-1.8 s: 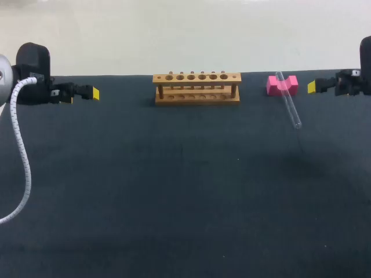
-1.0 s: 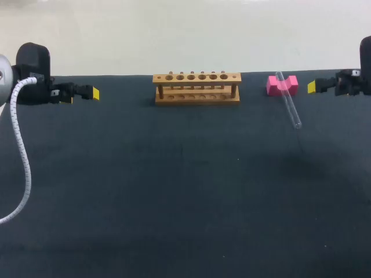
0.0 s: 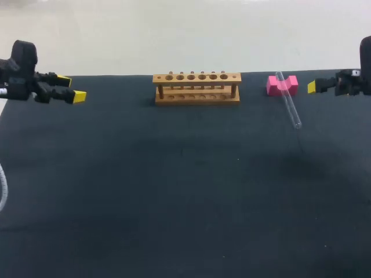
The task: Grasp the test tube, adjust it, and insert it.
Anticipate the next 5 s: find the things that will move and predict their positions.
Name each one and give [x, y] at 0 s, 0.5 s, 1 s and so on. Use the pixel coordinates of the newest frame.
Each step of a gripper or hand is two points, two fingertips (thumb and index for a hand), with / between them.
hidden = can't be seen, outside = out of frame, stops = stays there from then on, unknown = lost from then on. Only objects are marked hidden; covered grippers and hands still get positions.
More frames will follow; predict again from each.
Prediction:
robot's left gripper: [70, 84]/[85, 97] [83, 78]/[87, 95] [102, 75]/[104, 92] [110, 74]/[113, 90] stops
robot's right gripper: [310, 91]/[336, 93] [310, 91]/[336, 93] [310, 91]/[336, 93] [310, 91]/[336, 93] [310, 91]/[336, 93] [300, 86]/[327, 83] [286, 90]/[315, 86] [278, 91]/[309, 89] [277, 92]/[310, 90] [274, 94]/[308, 91] [273, 96]/[306, 92]

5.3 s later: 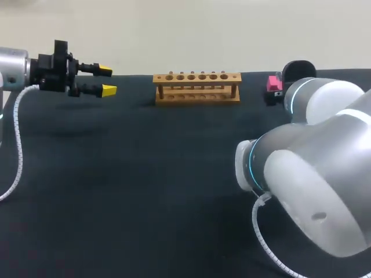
clear glass test tube: [289, 100] [289, 100] [289, 100] [289, 100] [289, 100] [289, 99] [291, 99] [290, 98] [294, 94] [294, 90] [294, 86]
robot's right gripper: [272, 96]/[304, 93] [275, 98]/[306, 95] [275, 100]/[305, 98] [275, 101]/[302, 99] [280, 102]/[294, 101] [282, 103]/[293, 102] [284, 102]/[290, 102] [284, 100]/[290, 100] [288, 94]/[295, 95] [286, 87]/[293, 87] [286, 87]/[294, 88]

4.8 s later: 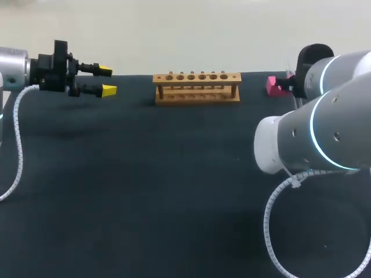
clear glass test tube: [294, 87] [293, 83] [286, 80] [265, 78] [245, 77] [226, 77] [215, 83] [210, 88] [207, 93] [207, 96] [208, 92]
robot's right gripper: [286, 87]/[294, 88] [286, 87]/[294, 87] [278, 82]/[286, 83] [259, 75]/[267, 76] [236, 74]/[244, 74] [220, 82]/[228, 83] [208, 91]/[215, 92] [203, 92]/[210, 93] [202, 97]/[209, 98] [200, 100]/[207, 101] [201, 101]/[207, 103]

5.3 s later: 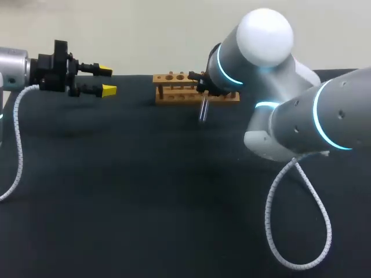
clear glass test tube: [209, 89] [219, 86] [232, 83] [236, 83] [235, 84] [234, 85] [234, 85] [235, 86] [228, 88] [219, 90] [211, 92]
human hand: outside outside outside outside outside outside [261, 58]/[238, 46] [274, 64]/[254, 46] outside outside outside
robot's right gripper: [202, 93]/[209, 95] [213, 92]/[220, 94] [225, 89]/[233, 91] [229, 89]/[237, 90] [229, 89]/[237, 90] [229, 89]/[237, 91] [229, 90]/[237, 91] [229, 90]/[237, 91] [228, 90]/[236, 91] [211, 96]/[218, 96] [206, 98]/[213, 98]

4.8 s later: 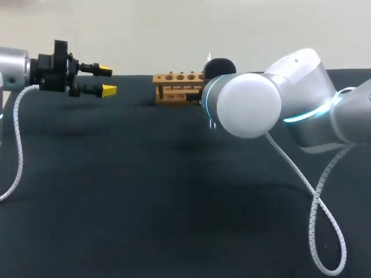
clear glass test tube: [211, 92] [210, 93] [210, 93] [210, 95] [210, 95] [212, 92] [221, 91] [230, 90] [233, 89] [233, 88] [232, 84]
robot's right gripper: [207, 96]/[214, 96] [205, 98]/[213, 98] [205, 99]/[212, 99] [204, 102]/[211, 103] [204, 103]/[211, 103] [206, 100]/[213, 102] [215, 97]/[223, 99] [224, 95]/[232, 97] [226, 93]/[235, 96] stops

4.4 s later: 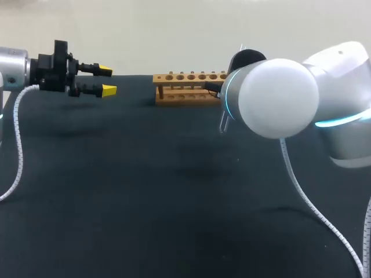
clear glass test tube: [233, 89] [232, 85] [231, 81] [230, 77] [226, 61] [223, 46] [224, 39] [224, 41] [221, 47] [218, 55] [217, 60]
robot's right gripper: [226, 94]/[235, 96] [226, 93]/[235, 96] [226, 92]/[234, 95] [225, 80]/[233, 82] [220, 61]/[228, 63] [219, 45]/[227, 47] [221, 38]/[229, 39] [220, 38]/[228, 40] [218, 45]/[225, 46] [214, 54]/[221, 55] [213, 60]/[220, 61]

